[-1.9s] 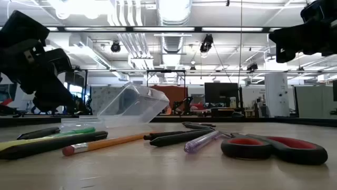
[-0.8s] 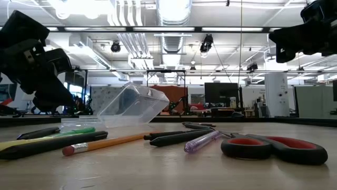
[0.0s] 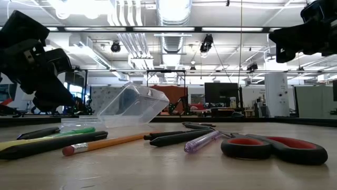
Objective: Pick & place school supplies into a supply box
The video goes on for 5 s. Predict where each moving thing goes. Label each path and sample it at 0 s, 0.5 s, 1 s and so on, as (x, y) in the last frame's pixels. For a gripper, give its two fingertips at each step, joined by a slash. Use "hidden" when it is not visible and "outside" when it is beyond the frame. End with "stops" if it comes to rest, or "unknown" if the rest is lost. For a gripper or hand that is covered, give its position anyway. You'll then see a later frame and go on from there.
robot's left gripper: (72, 104)/(70, 99) (72, 104)/(70, 99) (72, 104)/(70, 99) (72, 104)/(70, 99) (73, 104)/(69, 99) (78, 98)/(75, 93) (91, 73)/(92, 64) (93, 75)/(94, 66) (92, 76)/(94, 67) (92, 77)/(93, 68) (83, 87)/(84, 78)
robot's right gripper: (273, 34)/(270, 36) (273, 34)/(270, 36) (273, 34)/(270, 36) (273, 34)/(270, 36) (273, 33)/(269, 35) (272, 3)/(269, 7) outside (247, 37)/(247, 41) (230, 77)/(232, 81) (239, 102)/(245, 107) (232, 102)/(257, 116)

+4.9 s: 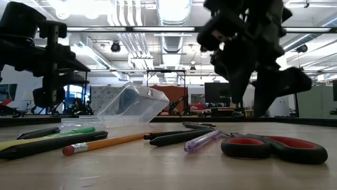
black and red scissors: (265, 146) (260, 145) (261, 144) (266, 136) (236, 100) (168, 43) (133, 59) (124, 80) (142, 96) (152, 116) (155, 125)
clear plastic box with hinged lid: (123, 109) (123, 109) (123, 109) (123, 109) (123, 109) (123, 109) (123, 109) (124, 109) (129, 110) (132, 110) (133, 110)
robot's left gripper: (87, 82)/(88, 73) (76, 95)/(77, 86) (74, 96)/(75, 88) (73, 98)/(74, 89) (75, 95)/(75, 87) (75, 96)/(75, 87) (74, 94)/(74, 85) (73, 97)/(73, 89) (73, 99)/(74, 90) stops
robot's right gripper: (235, 105)/(255, 117) (248, 129)/(288, 136) (240, 154)/(273, 156) (275, 168)/(285, 167) (237, 92)/(245, 93) (160, 41)/(164, 44) (129, 56)/(132, 59) (121, 78)/(124, 81) (144, 98)/(150, 101) (153, 109)/(162, 113) (150, 88)/(160, 94)

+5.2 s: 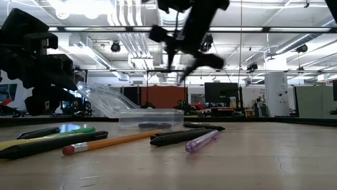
gray pen with red accents: (201, 125) (201, 125) (201, 125) (201, 125) (209, 124) (203, 125) stops
robot's left gripper: (74, 99)/(75, 91) (76, 99)/(77, 91) (79, 98)/(80, 91) (78, 98)/(80, 91) (79, 98)/(80, 90) (79, 97)/(81, 89) (63, 99)/(62, 90) (32, 86)/(20, 80) (58, 96)/(44, 97) (57, 115)/(41, 117) (28, 152)/(20, 152)
robot's right gripper: (168, 81)/(179, 85) (201, 102)/(212, 102) (202, 109)/(212, 109) (203, 128)/(211, 125) (210, 132)/(211, 132) (174, 90)/(174, 90) (154, 90)/(154, 90) (159, 78)/(159, 78) (173, 75)/(176, 76) (172, 75)/(180, 76) (183, 78)/(188, 77)

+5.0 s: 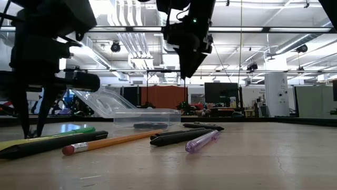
dark pen with blue tip: (33, 134) (48, 107) (90, 113) (132, 120) (149, 125) stops
gray pen with red accents: (205, 125) (205, 125) (205, 125) (205, 125) (207, 125) (211, 125) (209, 103) (190, 78) (162, 98) (151, 121) (151, 120)
robot's left gripper: (25, 151)/(20, 152) (54, 107)/(53, 107) (153, 63)/(154, 62) (151, 101)/(155, 98) (145, 84)/(152, 78) (131, 64)/(136, 58) (116, 57)/(121, 49) (90, 42)/(98, 30) (73, 62)/(84, 49) (66, 76)/(78, 64) (67, 117)/(81, 108)
robot's right gripper: (184, 78)/(189, 77) (192, 67)/(196, 65) (207, 55)/(211, 56) (222, 79)/(227, 80) (207, 116)/(213, 115) (207, 137)/(212, 136) (220, 104)/(220, 104) (183, 71)/(185, 73) (159, 89)/(162, 92) (155, 65)/(161, 73) (178, 69)/(183, 74)

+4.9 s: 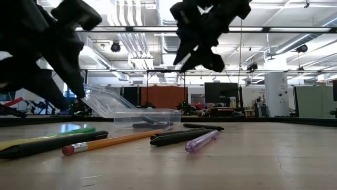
green pen: (64, 134) (57, 134) (50, 135) (38, 132) (38, 132) (38, 132) (38, 132) (41, 135) (92, 70) (138, 97) (154, 125)
robot's left gripper: (68, 107)/(82, 97) (63, 148)/(77, 142) (54, 149)/(55, 149) (90, 74)/(90, 74) (44, 85)/(44, 85) (31, 97)/(32, 93) (25, 132)/(20, 137) (5, 154)/(4, 155) (91, 52)/(91, 51) (142, 83)/(144, 81) (141, 82)/(150, 71)
robot's right gripper: (174, 66)/(179, 72) (183, 73)/(187, 77) (185, 75)/(189, 79) (185, 68)/(189, 72) (187, 65)/(190, 68) (188, 65)/(191, 69) (188, 65)/(191, 68) (188, 65)/(191, 68) (181, 48)/(183, 52) (180, 41)/(183, 45) (190, 50)/(192, 53)

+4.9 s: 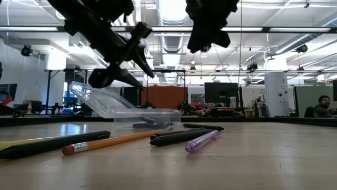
black and red scissors: (151, 126) (151, 126) (151, 126) (147, 125) (143, 124) stops
clear plastic box with hinged lid: (128, 110) (128, 110) (128, 110) (124, 111) (120, 112) (118, 111) stops
dark pen with blue tip: (149, 125) (149, 125) (149, 125) (146, 124) (142, 124) stops
gray pen with red accents: (151, 120) (151, 120) (151, 120) (147, 120) (143, 119) (142, 120) (142, 122) stops
black pen: (204, 127) (204, 127) (204, 127) (201, 126) (198, 126) (177, 104) (144, 103) (131, 124) stops
robot's left gripper: (144, 86)/(152, 76) (139, 74)/(147, 61) (140, 73)/(147, 60) (137, 74)/(144, 61) (130, 79)/(138, 66) (119, 86)/(127, 74) (110, 61)/(116, 47) (87, 61)/(91, 44) (88, 66)/(95, 47) (69, 82)/(78, 64) (25, 112)/(34, 98)
robot's right gripper: (189, 49)/(191, 52) (189, 45)/(192, 49) (215, 108)/(218, 109) (199, 112)/(206, 114) (207, 142)/(211, 141) (195, 92)/(196, 92) (143, 91)/(149, 96) (154, 67)/(159, 75) (163, 71)/(168, 79) stops

